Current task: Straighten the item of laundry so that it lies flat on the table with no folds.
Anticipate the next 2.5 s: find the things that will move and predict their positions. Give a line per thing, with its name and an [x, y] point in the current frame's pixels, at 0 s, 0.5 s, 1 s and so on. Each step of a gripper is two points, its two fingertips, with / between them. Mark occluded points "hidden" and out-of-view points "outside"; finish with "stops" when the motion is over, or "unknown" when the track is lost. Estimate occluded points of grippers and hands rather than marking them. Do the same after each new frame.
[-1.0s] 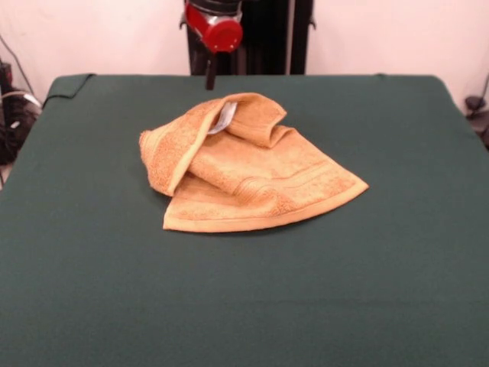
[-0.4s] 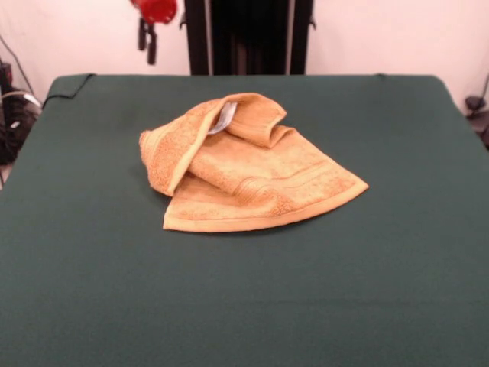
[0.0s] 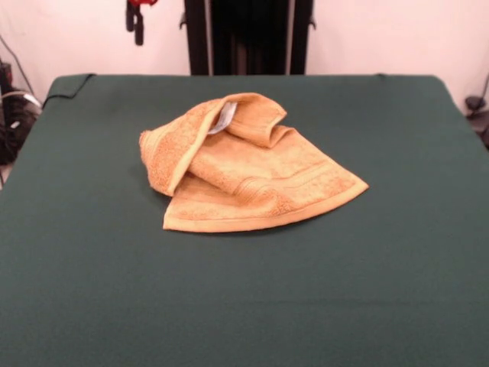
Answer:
gripper: [139, 45]/[133, 35] [154, 49]/[143, 39] [164, 53]/[152, 44] [186, 60]/[172, 52] [198, 69]/[183, 60] [186, 73]/[172, 63]

